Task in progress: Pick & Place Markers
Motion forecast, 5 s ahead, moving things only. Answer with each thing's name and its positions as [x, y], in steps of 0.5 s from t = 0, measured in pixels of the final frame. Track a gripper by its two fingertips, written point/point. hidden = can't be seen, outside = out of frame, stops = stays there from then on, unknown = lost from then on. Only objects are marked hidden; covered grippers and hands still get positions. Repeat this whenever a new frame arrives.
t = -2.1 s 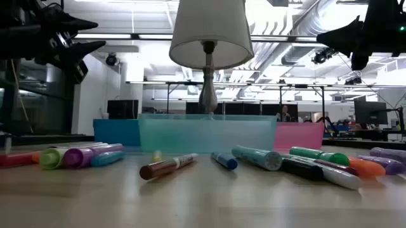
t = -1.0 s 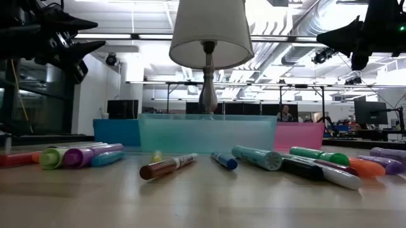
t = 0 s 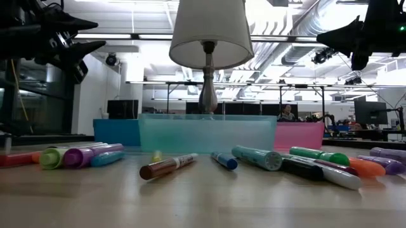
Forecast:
robot's right gripper: [317, 38]/[317, 38] [317, 38]/[317, 38] [317, 38]/[317, 38] [315, 50]/[315, 50] [307, 41]/[307, 41] [285, 41]/[285, 41] [295, 83]/[295, 83] [307, 91]/[307, 91] [368, 98]/[368, 98] [388, 114]/[388, 114] [379, 134]/outside

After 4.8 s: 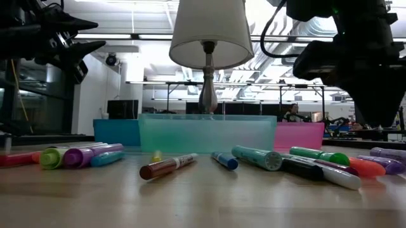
lavender marker: [393, 155] [393, 155] [391, 155] [390, 155] [382, 151] [349, 127] [315, 109] [294, 105] [296, 108] [302, 111] [306, 113]
robot's right gripper: [380, 127]/[390, 127] [381, 145]/outside [397, 149]/outside [400, 169]/outside outside [357, 136]/[364, 137] [307, 113]/[310, 114] [289, 102]/[291, 102] [295, 109]/[296, 109] [300, 110]/[301, 110] [300, 120]/[304, 120]

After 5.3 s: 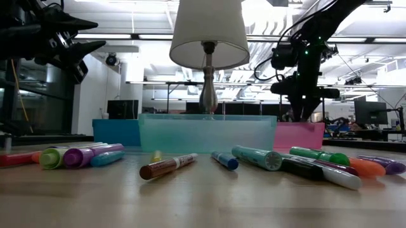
green marker: [319, 156] [319, 156] [319, 156] [319, 156] [319, 156] [320, 156] [321, 156] [333, 157] [345, 150] [334, 111] [317, 99]
orange highlighter: [360, 167] [360, 167] [360, 167] [360, 167] [360, 167] [360, 167] [359, 167] [369, 166] [383, 165] stops
dark purple marker: [383, 164] [383, 164] [383, 164] [383, 164] [383, 164] [383, 164] [383, 164] [388, 163] [396, 161] stops
robot's right gripper: [298, 122]/[304, 122] [294, 113]/[306, 114] [304, 88]/[317, 93] [318, 96]/[338, 104] [300, 118]/[324, 126] [293, 145]/[320, 151] [293, 158]/[318, 163] [310, 162]/[319, 163] [307, 150]/[315, 151] [306, 109]/[313, 111] [299, 100]/[304, 101]

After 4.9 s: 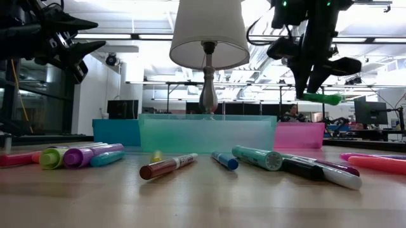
green marker: [320, 98] [304, 105] hidden hidden hidden hidden hidden hidden hidden hidden hidden
robot's right gripper: [301, 99]/[306, 100] [290, 101]/[294, 102] [283, 113]/[288, 114] [282, 124]/[286, 125] [281, 122]/[290, 124] [297, 101]/[307, 103] [312, 88]/[324, 89] [320, 88]/[336, 92] [289, 111]/[308, 119] [249, 114]/[270, 125] [236, 125]/[259, 130]

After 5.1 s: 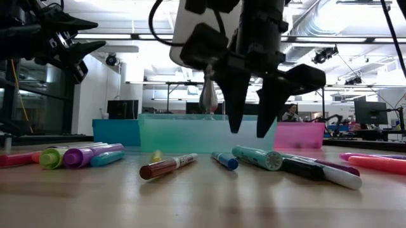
thick teal marker: [257, 158] [257, 158] [257, 158] [257, 158] [259, 158] [262, 158] [275, 119] [298, 83] [318, 73] [302, 106] [290, 117]
black Expo marker: [294, 167] [294, 167] [294, 167] [293, 166] [293, 166] [313, 166] [343, 165] [355, 165] stops
white marker: [322, 172] [322, 172] [322, 172] [322, 172] [324, 172] [346, 171] [370, 168] [378, 167] stops
maroon-capped marker: [325, 166] [325, 166] [325, 166] [326, 166] [329, 166] [351, 164] [376, 164] [383, 163] stops
robot's right gripper: [238, 132]/[261, 135] [235, 138]/[257, 141] [234, 138]/[257, 141] [236, 153]/[259, 155] [244, 170]/[268, 171] [257, 172]/[264, 172] [263, 136]/[270, 137] [302, 78]/[309, 77] [320, 80]/[325, 79] [297, 106]/[300, 106] [286, 128]/[290, 128]

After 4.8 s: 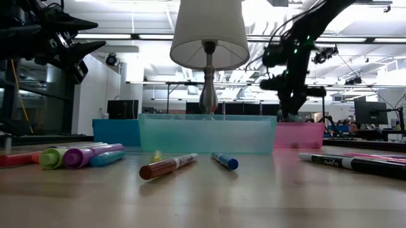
robot's right gripper: [287, 119]/[290, 119] [288, 130]/[292, 130] [287, 128]/[297, 129] [305, 110]/[317, 110] [330, 99]/[344, 100] [364, 107]/[381, 111] [389, 145]/[404, 149] [396, 153]/outside [394, 155]/outside [402, 176]/outside outside

